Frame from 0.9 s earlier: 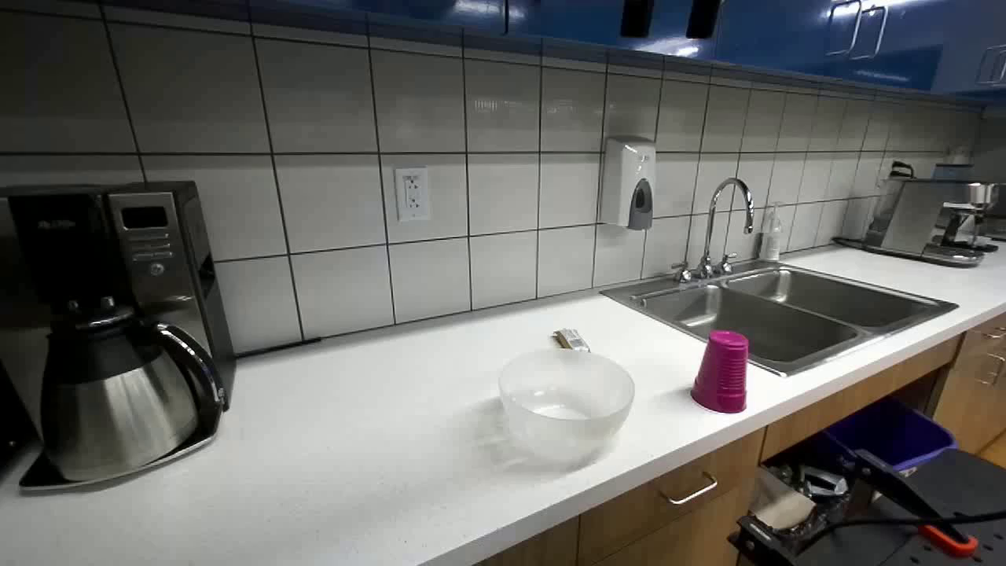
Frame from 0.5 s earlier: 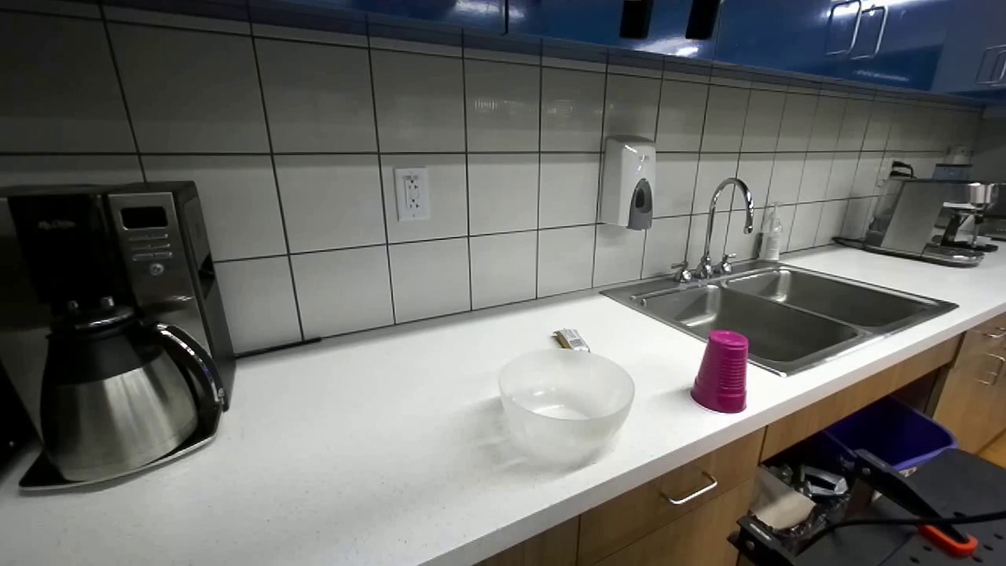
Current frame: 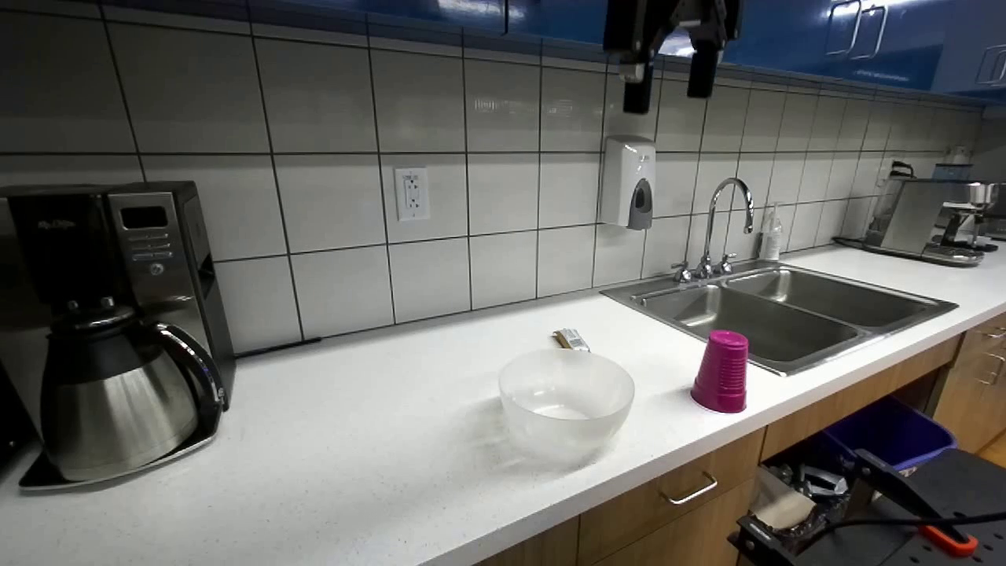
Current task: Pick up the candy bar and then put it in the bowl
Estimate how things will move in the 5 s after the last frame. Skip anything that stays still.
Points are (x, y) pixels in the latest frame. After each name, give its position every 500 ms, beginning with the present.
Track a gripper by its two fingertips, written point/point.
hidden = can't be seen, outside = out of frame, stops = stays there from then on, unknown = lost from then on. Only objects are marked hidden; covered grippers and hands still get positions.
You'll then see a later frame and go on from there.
gripper: (692, 96)/(638, 111) (702, 158)/(645, 180) (708, 198)/(651, 215) (692, 222)/(639, 234) (659, 248)/(615, 260) (629, 268)/(588, 279) (609, 293)/(570, 303) (608, 319)/(568, 327) (601, 328)/(562, 335) (597, 336)/(559, 343) (591, 335)/(555, 341)

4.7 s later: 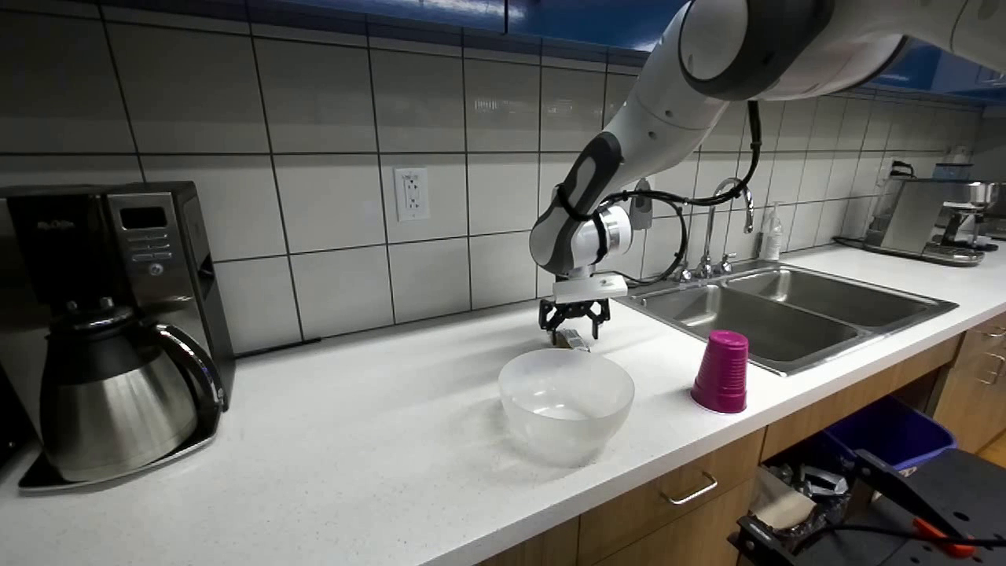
wrapped candy bar: (571, 341) (572, 342) (574, 343) (584, 335) (596, 318) (609, 304) (622, 321) (614, 345) (599, 366) (573, 389) (555, 407)
gripper: (594, 337)/(557, 344) (585, 336)/(558, 340) (581, 338)/(564, 341) (588, 330)/(571, 333) (602, 311)/(584, 313) (613, 298)/(592, 300) (624, 313)/(602, 318) (612, 332)/(589, 338) (601, 360)/(580, 368) (583, 355)/(551, 369) (599, 326)/(554, 341)

